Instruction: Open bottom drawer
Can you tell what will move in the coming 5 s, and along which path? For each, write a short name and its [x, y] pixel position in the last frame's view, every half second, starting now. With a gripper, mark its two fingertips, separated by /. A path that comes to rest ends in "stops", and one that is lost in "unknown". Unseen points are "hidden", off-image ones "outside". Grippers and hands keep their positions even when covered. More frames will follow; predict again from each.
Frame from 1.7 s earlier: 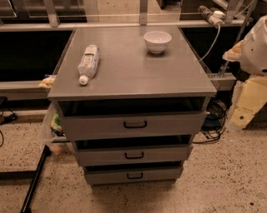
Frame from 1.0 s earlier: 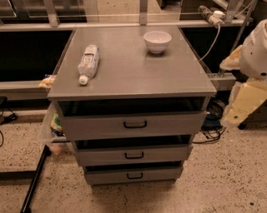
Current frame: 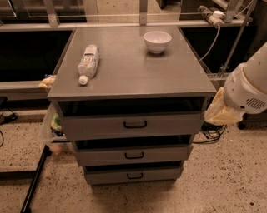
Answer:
white robot gripper with yellow fingers: [204, 115]/[205, 120] [203, 124]/[204, 128] [194, 138]/[195, 142] [183, 155]/[184, 159] [171, 172]/[172, 176] [174, 174]/[174, 178] [174, 170]/[174, 174] [173, 166]/[173, 169] [172, 166]/[173, 169] [172, 172]/[172, 175] [171, 176]/[171, 180]

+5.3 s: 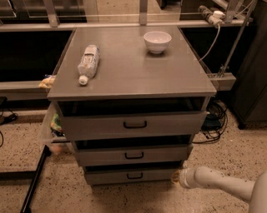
white robot gripper with yellow fingers: [171, 177]/[171, 181] [171, 173]/[171, 187] [171, 167]/[170, 193] [170, 162]/[169, 196] [166, 162]/[166, 194] [164, 162]/[163, 194] [161, 162]/[161, 194] [161, 163]/[161, 195] [161, 163]/[163, 197] [162, 164]/[165, 198] [164, 166]/[167, 201]

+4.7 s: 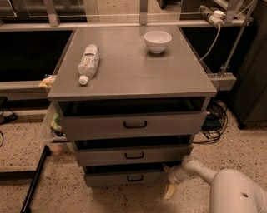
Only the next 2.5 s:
gray drawer with black handle: [134, 175] [134, 177] [134, 179] [134, 182] [135, 185] [135, 188]
white robot gripper with yellow fingers: [162, 164]/[165, 198] [164, 167]/[168, 202] [167, 172]/[171, 206] [169, 176]/[174, 211] [172, 183]/[177, 211] [174, 188]/[180, 211]

